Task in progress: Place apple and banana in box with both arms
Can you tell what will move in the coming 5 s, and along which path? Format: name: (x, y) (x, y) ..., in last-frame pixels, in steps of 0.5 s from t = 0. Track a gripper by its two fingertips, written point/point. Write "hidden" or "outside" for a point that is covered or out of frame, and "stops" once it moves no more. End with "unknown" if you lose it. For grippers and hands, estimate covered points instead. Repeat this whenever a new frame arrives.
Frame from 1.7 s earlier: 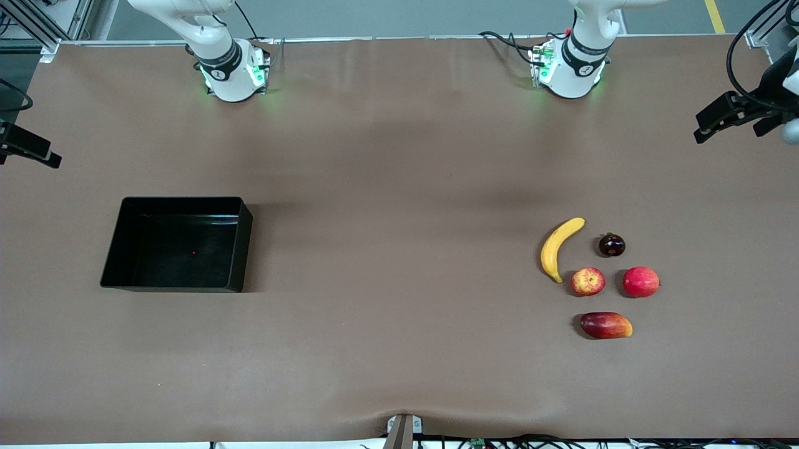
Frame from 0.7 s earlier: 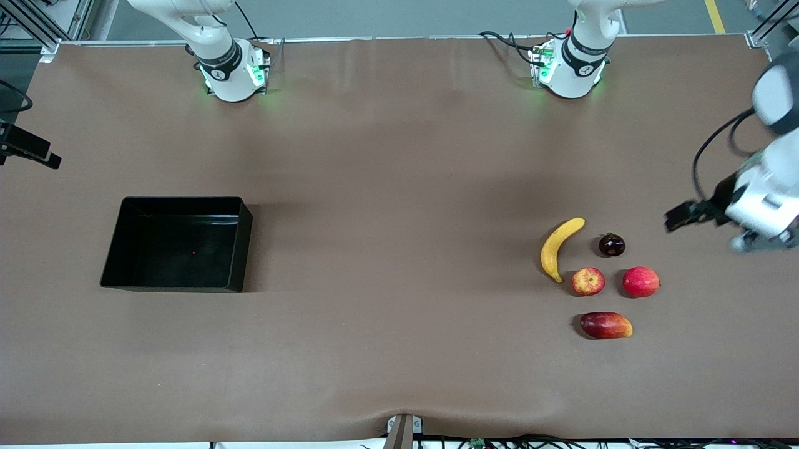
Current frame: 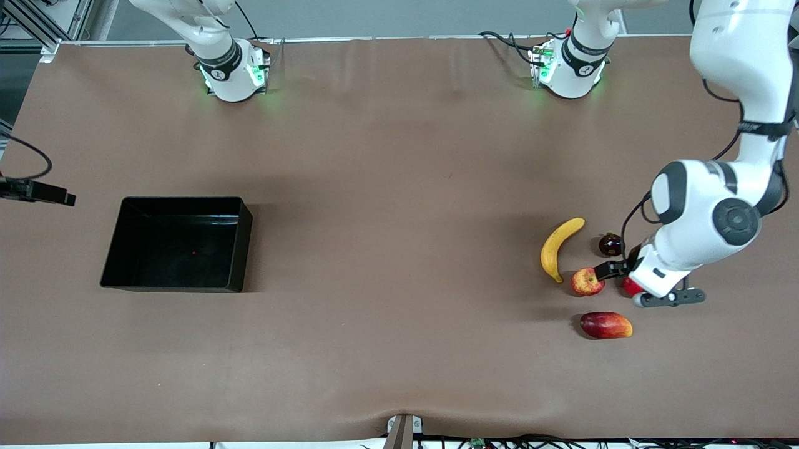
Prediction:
black box: (177, 243) (177, 243) (177, 243) (177, 243) (178, 242) (181, 240) (210, 239) (289, 237) (372, 230) (420, 224) (428, 223)
red-yellow apple: (588, 282) (588, 282) (588, 282) (588, 282) (590, 284) (600, 286) (613, 278) (609, 269) (579, 256) (533, 236) hidden
robot's left gripper: (600, 278)/(636, 274) (576, 277)/(610, 276) (572, 276)/(605, 274) (572, 280)/(603, 278) (575, 282)/(599, 281) (585, 285)/(611, 283) (600, 277)/(627, 273) (600, 268)/(628, 264) (563, 254)/(592, 247) (519, 236)/(546, 226) (470, 222)/(496, 212)
robot's right gripper: (26, 195)/(71, 200) (60, 227)/(97, 229) (85, 237)/(119, 238) (106, 236)/(125, 236) (117, 236)/(118, 236) (114, 231)/(116, 231) (138, 228)/(140, 228) (221, 228)/(223, 228) (315, 217)/(317, 217) (365, 212)/(367, 212) (344, 218)/(364, 220)

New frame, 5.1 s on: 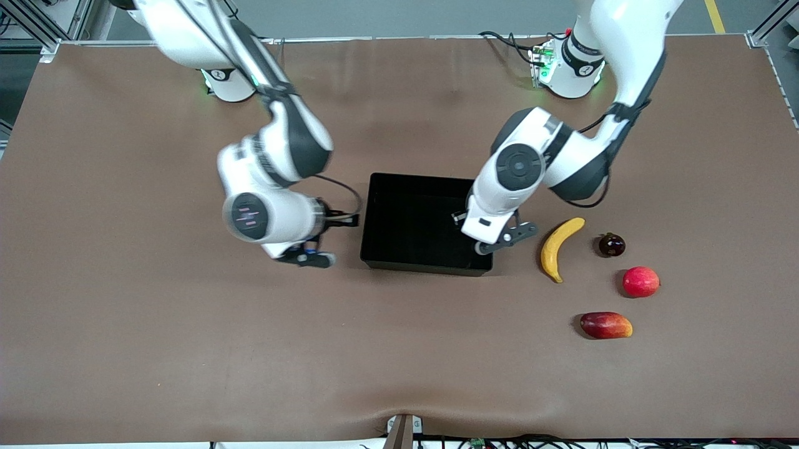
yellow banana: (557, 248) (557, 248) (557, 248) (557, 248) (557, 248) (557, 248) (557, 248) (561, 242) (557, 223) (489, 216) (439, 219)
robot's left gripper: (463, 224)/(488, 214) (443, 228)/(466, 218) (440, 229)/(467, 217) (470, 222)/(505, 206) (549, 240)/(589, 238) (550, 249)/(586, 259) (537, 244)/(567, 254) (549, 245)/(562, 249) (543, 226)/(558, 230) (460, 216)/(476, 215) (408, 221)/(422, 218)
robot's right gripper: (326, 216)/(353, 219) (240, 220)/(282, 227) (78, 193)/(126, 197) (21, 143)/(75, 147) (24, 140)/(77, 143) (2, 137)/(56, 141) (10, 135)/(64, 137) (12, 135)/(66, 137) (9, 137)/(62, 139) stops

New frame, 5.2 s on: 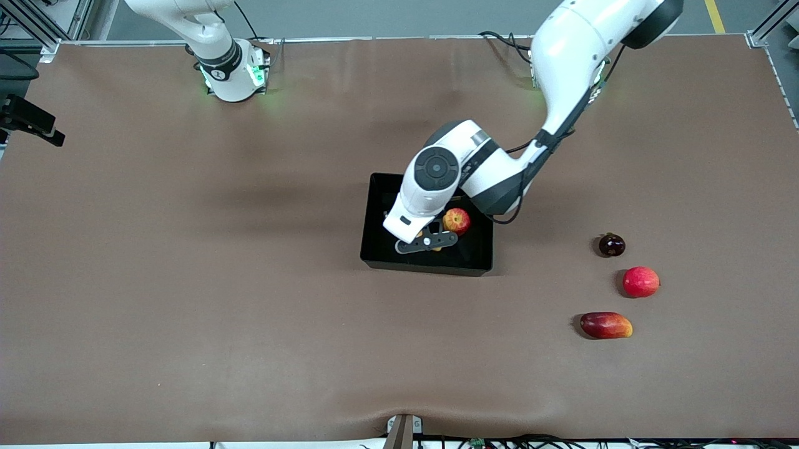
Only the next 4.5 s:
yellow banana: (421, 220) (411, 223) (406, 223) stops
robot's left gripper: (402, 224)/(416, 222) (395, 231)/(409, 229) (391, 230)/(404, 228) (384, 237)/(413, 233) (446, 240)/(488, 230) (611, 206)/(665, 198) (648, 161)/(704, 152) (635, 117)/(688, 112) (655, 130)/(708, 129) (661, 144)/(715, 143)

